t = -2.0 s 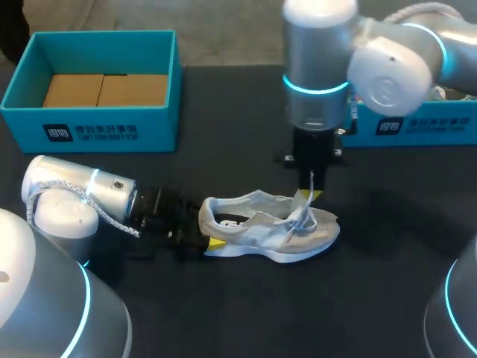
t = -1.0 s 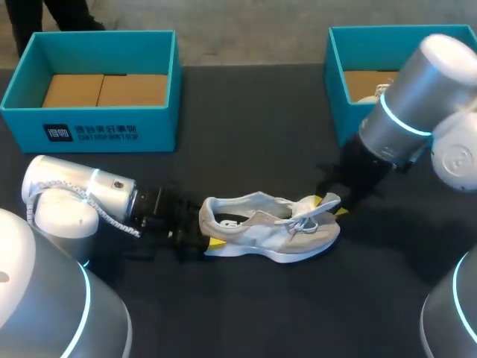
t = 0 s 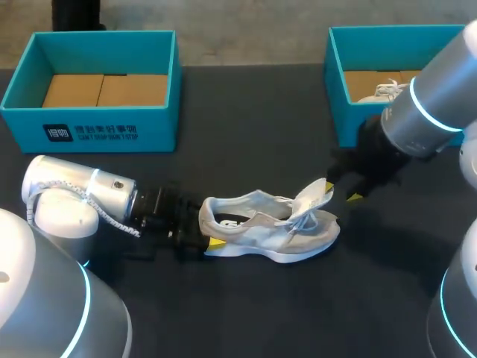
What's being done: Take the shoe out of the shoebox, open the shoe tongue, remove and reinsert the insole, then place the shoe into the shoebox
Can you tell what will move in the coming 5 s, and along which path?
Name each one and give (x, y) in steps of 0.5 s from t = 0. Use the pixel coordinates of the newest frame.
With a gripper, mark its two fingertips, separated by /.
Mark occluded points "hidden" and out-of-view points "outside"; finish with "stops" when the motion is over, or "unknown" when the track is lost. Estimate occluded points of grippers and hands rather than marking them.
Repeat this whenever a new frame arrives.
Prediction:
robot's right gripper: (327, 189)/(345, 197) (309, 173)/(327, 172) (299, 165)/(300, 164) (296, 162)/(296, 162) (296, 162)/(296, 162) (297, 162)/(297, 162) (293, 154)/(293, 154) (264, 161)/(264, 161) (256, 180)/(256, 180) (261, 200)/(261, 200) (261, 207)/(261, 207)

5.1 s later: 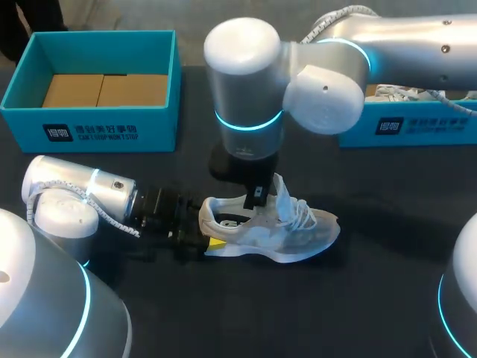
black insole with white logo: (268, 231) (268, 231) (268, 231) (268, 231) (268, 231) (268, 232) (269, 231) (269, 228) (268, 225) (260, 217) (247, 213)
robot's right gripper: (261, 206)/(261, 206) (262, 211)/(262, 211) (256, 221)/(256, 221) (255, 225)/(257, 218) (253, 226)/(255, 216) (252, 235)/(253, 223) (258, 234)/(258, 233) (264, 235)/(264, 235) (267, 222)/(267, 222) (255, 208)/(255, 207) (234, 197)/(234, 197)

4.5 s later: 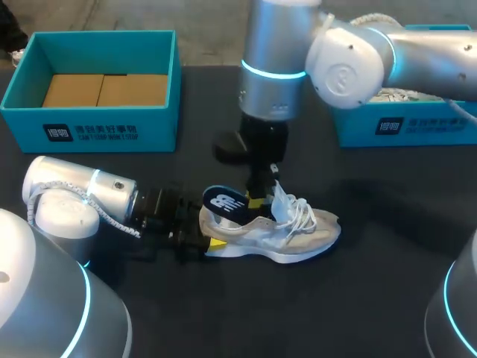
black insole with white logo: (260, 217) (247, 213) (235, 209) (236, 210) (236, 210) (236, 210) (236, 210) (235, 209) (232, 198) (233, 178) (234, 178)
robot's right gripper: (255, 208)/(255, 207) (234, 197)/(234, 197) (227, 197)/(226, 195) (232, 196)/(229, 188) (240, 200)/(239, 189) (236, 203)/(235, 192) (228, 207)/(228, 195) (225, 205)/(225, 201) (221, 191)/(221, 190) (224, 166)/(224, 165) (225, 166)/(225, 165)

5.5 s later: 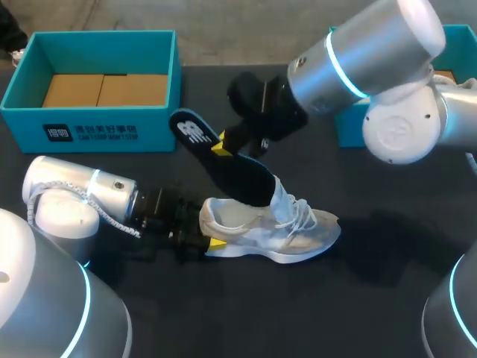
black insole with white logo: (225, 162) (217, 129) (207, 106) (212, 109) (228, 122) (243, 132) (250, 139) (256, 145) (261, 148) (260, 133) (259, 129)
robot's right gripper: (216, 152)/(216, 151) (209, 118)/(209, 117) (199, 87)/(200, 86) (206, 89)/(206, 89) (221, 101)/(221, 101) (239, 114)/(239, 114) (253, 124)/(254, 124) (257, 129)/(257, 128) (260, 125)/(261, 125) (256, 110)/(257, 110) (255, 108)/(255, 108)

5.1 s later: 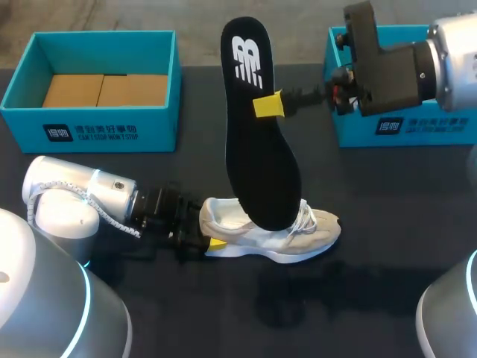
robot's left gripper: (228, 217)/(225, 244) (226, 216)/(222, 246) (213, 212)/(208, 241) (197, 200)/(191, 227) (202, 182)/(193, 207) (203, 179)/(194, 204) (206, 175)/(199, 201) (213, 174)/(209, 202) (225, 178)/(220, 207) (236, 187)/(231, 219) (231, 187)/(227, 220)

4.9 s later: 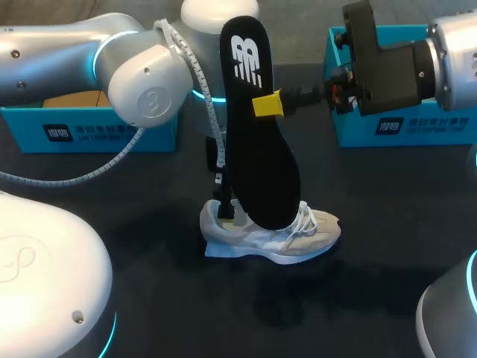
white and beige sneaker: (271, 230) (271, 230) (271, 230) (271, 230) (271, 230) (271, 230) (262, 221) (254, 211) (248, 205) (247, 202) (243, 190)
robot's left gripper: (232, 188)/(228, 220) (228, 186)/(226, 219) (235, 181)/(231, 214) (252, 181)/(247, 213) (262, 190)/(257, 220) (261, 204)/(260, 214) (256, 205)/(256, 206) (251, 192)/(250, 193) (251, 185)/(249, 185) (251, 188)/(249, 188) (250, 175)/(248, 175)

